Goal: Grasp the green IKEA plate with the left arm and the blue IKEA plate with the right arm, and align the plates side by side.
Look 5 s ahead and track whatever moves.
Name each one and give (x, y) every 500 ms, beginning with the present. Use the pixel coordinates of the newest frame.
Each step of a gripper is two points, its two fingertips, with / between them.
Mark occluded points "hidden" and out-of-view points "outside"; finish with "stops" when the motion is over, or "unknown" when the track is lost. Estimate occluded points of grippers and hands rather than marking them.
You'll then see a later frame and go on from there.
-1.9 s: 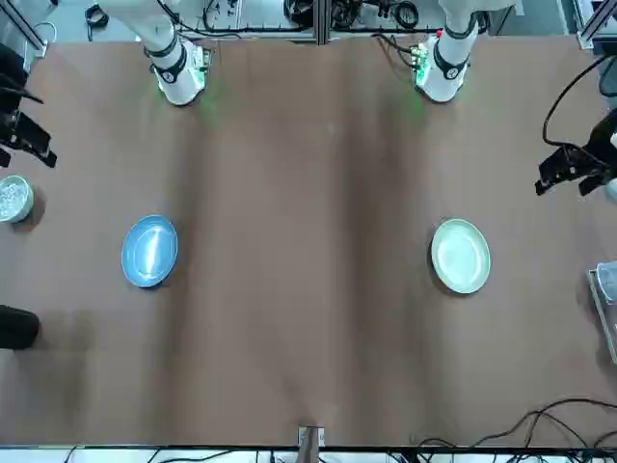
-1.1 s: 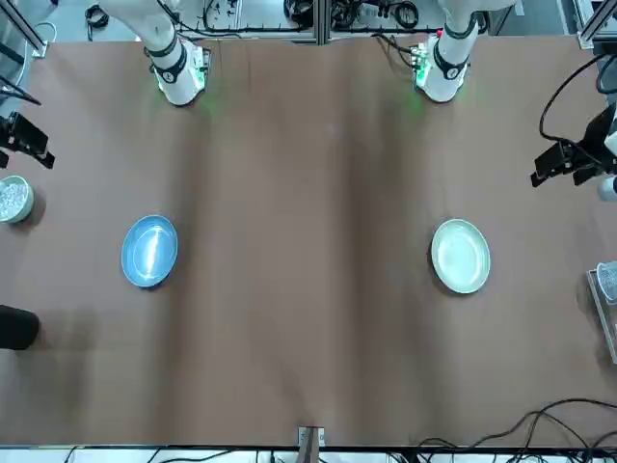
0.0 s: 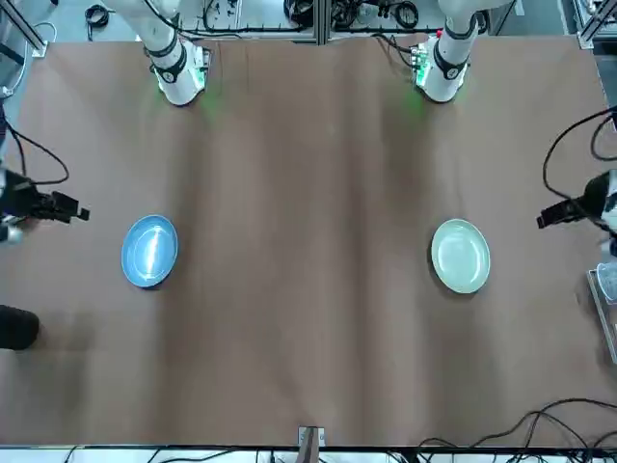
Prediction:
blue plate: (149, 251) (149, 251) (149, 251) (150, 251) (153, 251) (167, 253) (182, 254) (197, 256) (209, 258) (228, 259) (242, 262)
green plate: (461, 256) (461, 256) (461, 256) (461, 256) (461, 256) (461, 256) (461, 256) (461, 256) (458, 256) (450, 256) (446, 256)
left gripper: (87, 216)/(68, 220) (111, 233)/(98, 236) (122, 239)/(112, 241) (133, 244)/(125, 245) (141, 247)/(136, 248) (150, 250)/(147, 251) (165, 252)/(161, 253) (179, 254)/(175, 255) (191, 256)/(187, 257) (208, 253)/(204, 255) (223, 253)/(219, 255)
right gripper: (540, 226)/(565, 221) (516, 242)/(529, 238) (495, 242)/(505, 241) (478, 244)/(485, 245) (475, 253)/(479, 254) (472, 255)/(476, 256) (468, 255)/(472, 256) (465, 255)/(469, 256) (461, 255)/(465, 256) (451, 254)/(455, 255) (447, 255)/(451, 256)

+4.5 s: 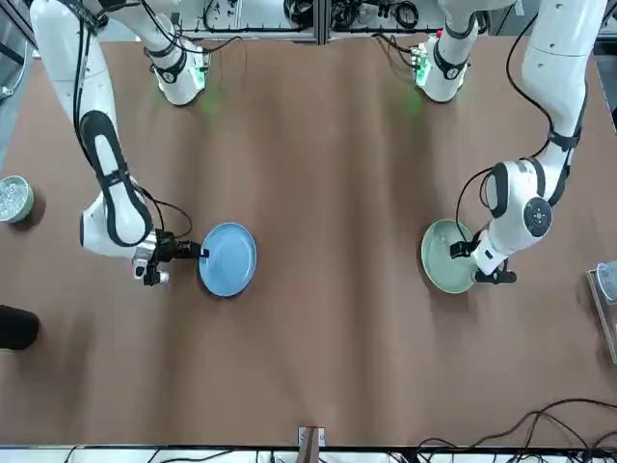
blue plate: (228, 259) (242, 262) (257, 264) (270, 265) (273, 267) (280, 269) (292, 272) (303, 275) (307, 277) (312, 279) (316, 281)
green plate: (450, 256) (446, 256) (442, 256) (438, 255) (435, 255) (428, 259) (420, 265) (412, 270) (407, 274) (403, 278) (399, 283)
left gripper: (208, 253)/(204, 255) (223, 253)/(219, 255) (237, 253)/(233, 255) (250, 255)/(246, 257) (255, 259)/(251, 261) (262, 261)/(259, 262) (273, 261)/(269, 262) (283, 261)/(279, 263) (288, 263)/(284, 265) (293, 265)/(289, 267) (298, 267)/(294, 269)
right gripper: (451, 254)/(455, 255) (447, 255)/(451, 256) (442, 256)/(446, 257) (438, 257)/(442, 258) (434, 256)/(438, 257) (430, 263)/(434, 264) (424, 281)/(428, 282) (418, 297)/(422, 298) (414, 303)/(418, 304) (409, 309)/(413, 310) (405, 315)/(409, 316)

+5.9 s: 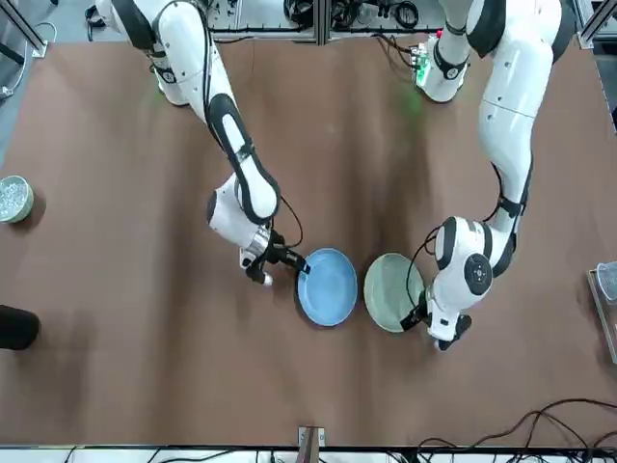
left gripper: (309, 269)/(306, 271) (310, 272)/(306, 273) (311, 274)/(306, 274) (293, 277)/(284, 278) (263, 279)/(247, 283) (207, 257)/(183, 262) (144, 228)/(111, 234) (81, 199)/(40, 206) (59, 190)/(13, 195) (51, 187)/(3, 192) (49, 188)/(1, 191)
right gripper: (402, 325)/(406, 326) (400, 325)/(404, 326) (399, 325)/(403, 326) (398, 324)/(403, 325) (399, 322)/(405, 323) (429, 305)/(444, 304) (467, 286)/(493, 281) (505, 266)/(542, 258) (527, 222)/(568, 217) (533, 195)/(574, 194) (531, 186)/(572, 187)

